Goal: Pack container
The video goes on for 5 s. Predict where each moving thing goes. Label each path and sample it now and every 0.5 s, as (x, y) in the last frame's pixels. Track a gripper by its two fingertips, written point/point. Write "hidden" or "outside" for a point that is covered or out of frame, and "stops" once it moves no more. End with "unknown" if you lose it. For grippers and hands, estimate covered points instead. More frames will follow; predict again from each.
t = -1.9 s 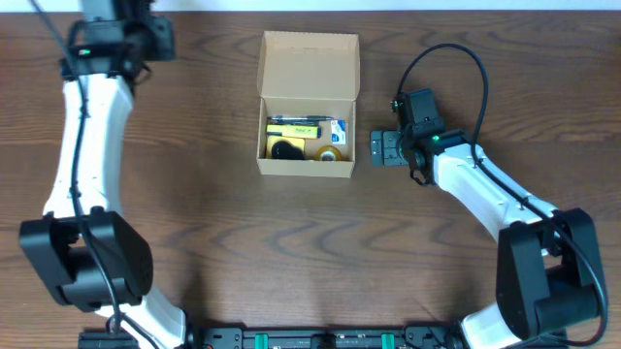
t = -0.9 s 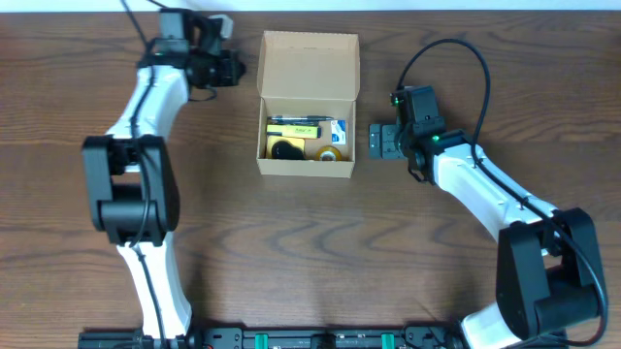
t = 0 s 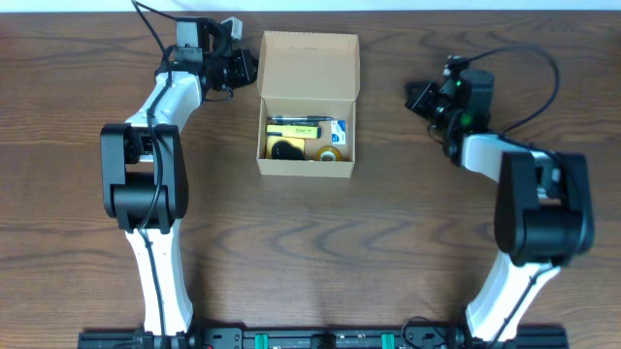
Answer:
cardboard box with hinged lid: (308, 105) (308, 104) (306, 102) (306, 116) (306, 136) stops
left gripper: (257, 65)/(257, 69) (261, 63)/(261, 67) (262, 60)/(262, 64) (264, 52)/(264, 56) (262, 88)/(261, 92) (256, 101)/(255, 104) (254, 86)/(253, 89) (270, 110)/(268, 113) (264, 139)/(262, 142) (266, 152)/(263, 156) (259, 142)/(257, 146)
right gripper: (408, 90)/(406, 94) (361, 67)/(361, 71) (351, 56)/(351, 59) (332, 52)/(332, 56) (315, 73)/(316, 77) (309, 79)/(310, 82) (340, 1)/(338, 4) (333, 37)/(333, 41) (327, 116)/(329, 120) (333, 138)/(335, 142) (341, 130)/(343, 134)

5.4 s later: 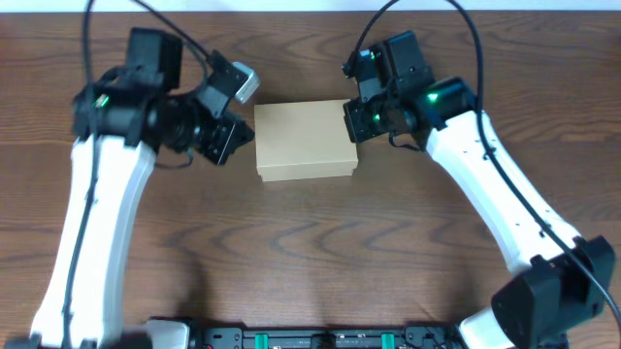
left gripper: (254, 134)/(252, 138) (255, 197)/(242, 212) (256, 261)/(231, 287) (258, 302)/(224, 336) (251, 288)/(209, 318) (232, 247)/(182, 252) (216, 209)/(162, 212) (212, 204)/(159, 210) stops
right gripper: (348, 124)/(349, 128) (359, 176)/(369, 195) (370, 227)/(388, 262) (372, 259)/(392, 302) (369, 262)/(385, 303) (370, 263)/(386, 303) (370, 263)/(386, 303) (370, 263)/(386, 303) (371, 260)/(387, 302) (377, 255)/(408, 269) (380, 255)/(420, 248)

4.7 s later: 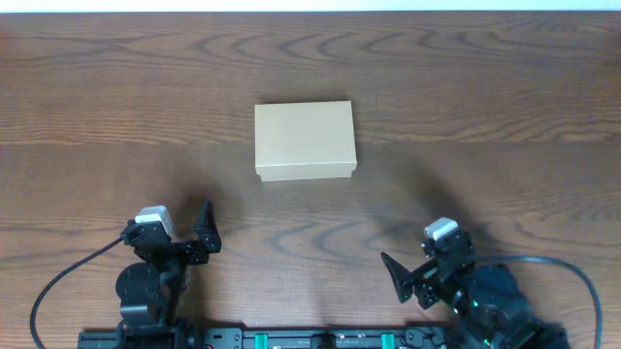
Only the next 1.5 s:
right gripper: (381, 253)/(422, 247) (379, 257)/(419, 249) (377, 260)/(416, 251) (375, 264)/(412, 253)

